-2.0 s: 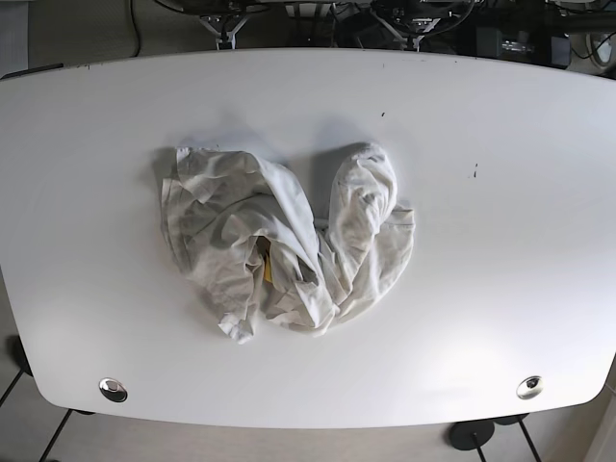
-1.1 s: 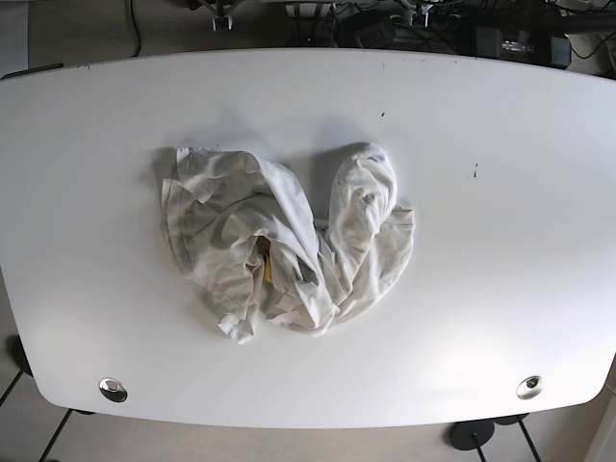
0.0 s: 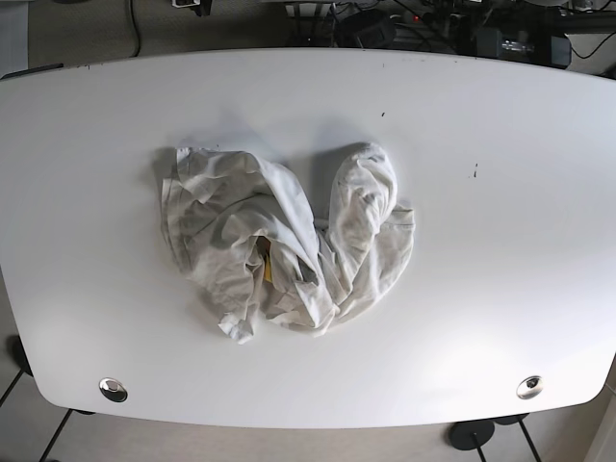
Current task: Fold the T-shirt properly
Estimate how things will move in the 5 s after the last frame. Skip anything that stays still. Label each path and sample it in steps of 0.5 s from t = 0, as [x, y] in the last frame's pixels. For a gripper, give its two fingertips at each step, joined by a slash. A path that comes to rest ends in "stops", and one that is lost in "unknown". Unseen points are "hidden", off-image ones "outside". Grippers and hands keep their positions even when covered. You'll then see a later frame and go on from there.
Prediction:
white printed T-shirt: [283, 237] [283, 237] [283, 237] [283, 237] [283, 236] [285, 234] [283, 239] [285, 296] [311, 356] [325, 369] [331, 366]
robot's left gripper: [473, 32]/[450, 28] [489, 71]/[442, 66] [485, 130]/[438, 127] [482, 143]/[436, 141] [486, 150]/[440, 148] [486, 149]/[440, 147] [476, 149]/[430, 146] [420, 150]/[374, 140] [388, 187]/[342, 175] [419, 253]/[365, 243] [423, 298]/[374, 291]
robot's right gripper: [201, 17]/[198, 18] [194, 100]/[191, 100] [249, 193]/[212, 200] [320, 275]/[285, 293] [393, 215]/[375, 246] [397, 204]/[380, 234] [378, 219]/[375, 224] [362, 432]/[357, 437] outside outside outside

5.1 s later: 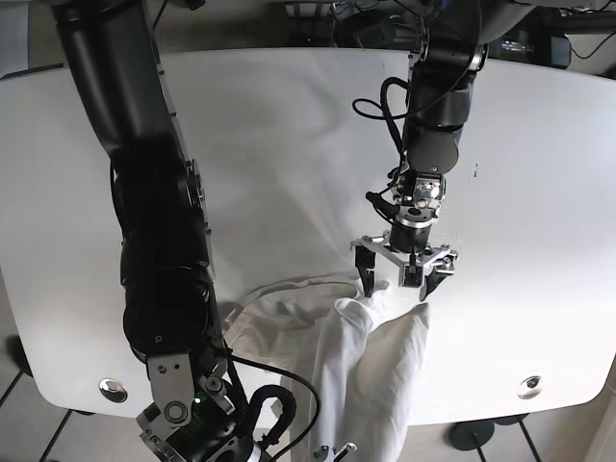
white printed T-shirt: [332, 366] [329, 366] [318, 361] [330, 388] [366, 384] [333, 274] [348, 216] [346, 200] stops
robot's left gripper: [423, 305]/[375, 300] [398, 304]/[353, 301] [409, 312]/[407, 312] [533, 424]/[530, 424] [598, 441]/[595, 441] [567, 255]/[565, 255] [590, 165]/[588, 165] [603, 160]/[573, 159] [607, 211]/[577, 211] [576, 263]/[534, 266] [533, 272]/[498, 279]
robot's right gripper: outside outside outside outside outside [165, 256]/[160, 256] [176, 179]/[171, 179] [161, 184]/[112, 183] [182, 215]/[141, 208] [169, 209]/[167, 208] [168, 213]/[166, 213]

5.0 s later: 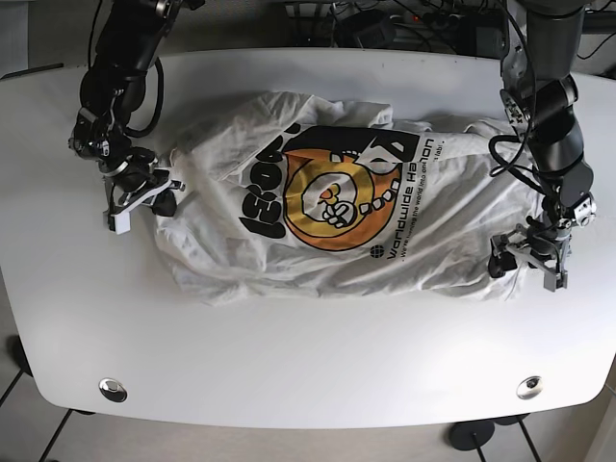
white printed T-shirt: [346, 200] [346, 228] [346, 270] [345, 330] [338, 408] [346, 290] [357, 213] [362, 192] [366, 184] [366, 175] [366, 175]
robot's left gripper: [533, 272]/[498, 279] [499, 262]/[498, 262] [528, 297]/[526, 297] outside [593, 455]/[592, 454] [554, 213]/[553, 213] [563, 142]/[562, 142] [607, 121]/[577, 118] [590, 130]/[560, 120] [594, 164]/[564, 157] [614, 256]/[584, 255]
robot's right gripper: [168, 213]/[166, 213] [174, 215]/[172, 215] [152, 256]/[150, 256] [100, 445]/[98, 445] outside [132, 213]/[130, 213] [145, 124]/[142, 124] [161, 72]/[133, 78] [164, 98]/[131, 105] [161, 131]/[130, 134] [185, 254]/[155, 254]

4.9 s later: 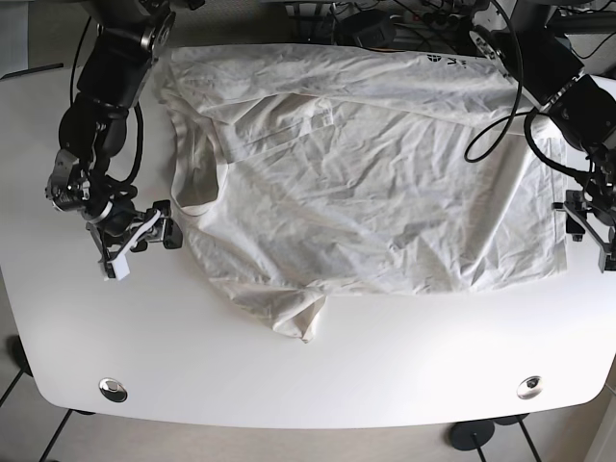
white printed T-shirt: [366, 175] [366, 175] [366, 175] [366, 172] [364, 163] [337, 287] [342, 435] [335, 264] [347, 207] [350, 177] [350, 177]
robot's left gripper: [612, 244]/[581, 242] outside/[584, 269] [584, 233]/[549, 245] [551, 225]/[532, 229] [567, 229]/[565, 229] [557, 382]/[555, 381] outside [560, 226]/[558, 226] [581, 159]/[576, 158] outside/[595, 164] [545, 171]/[518, 164]
robot's right gripper: [175, 242]/[144, 243] [236, 243]/[210, 245] [227, 239]/[225, 239] [227, 239]/[225, 239] [220, 229]/[217, 230] [143, 361]/[140, 362] outside [156, 197]/[152, 198] [169, 99]/[148, 105] [177, 88]/[142, 98] [223, 144]/[191, 160]

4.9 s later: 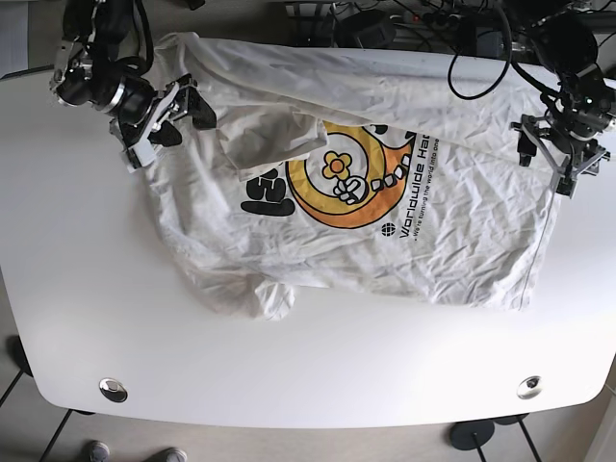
robot's left gripper: [562, 181]/[527, 171] [551, 161]/[530, 156] [563, 152]/[542, 147] [559, 147]/[539, 143] [561, 148]/[541, 144] [562, 141]/[542, 138] [560, 123]/[540, 120] [579, 116]/[557, 113] [553, 240]/[518, 236] [555, 257]/[520, 253] [574, 268]/[539, 278]
robot's right gripper: [209, 129]/[178, 142] [255, 153]/[226, 171] [248, 169]/[246, 170] [243, 216]/[241, 218] [236, 165]/[186, 191] [208, 81]/[192, 87] [151, 86]/[142, 90] [187, 97]/[178, 101] [161, 242]/[122, 252] [209, 262]/[175, 264] [198, 257]/[197, 257]

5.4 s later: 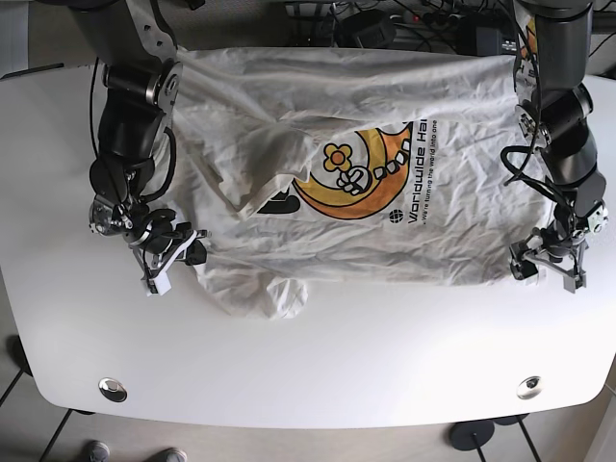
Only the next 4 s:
white printed T-shirt: [354, 170] [352, 176] [350, 181] [348, 178] [348, 153] [345, 134] stops
robot's left gripper: [554, 269]/[522, 281] [524, 278]/[523, 278] [541, 286]/[539, 287] [557, 267]/[555, 267] [587, 223]/[585, 223] [577, 166]/[571, 165] [583, 181]/[555, 176] [554, 155]/[534, 152] [550, 158]/[530, 156]
robot's right gripper: [198, 256]/[196, 256] [198, 257]/[196, 257] [169, 288]/[167, 289] [145, 278]/[143, 279] [143, 214]/[140, 215] [158, 165]/[146, 169] [181, 209]/[136, 222] [230, 221]/[209, 225] [186, 211]/[184, 212]

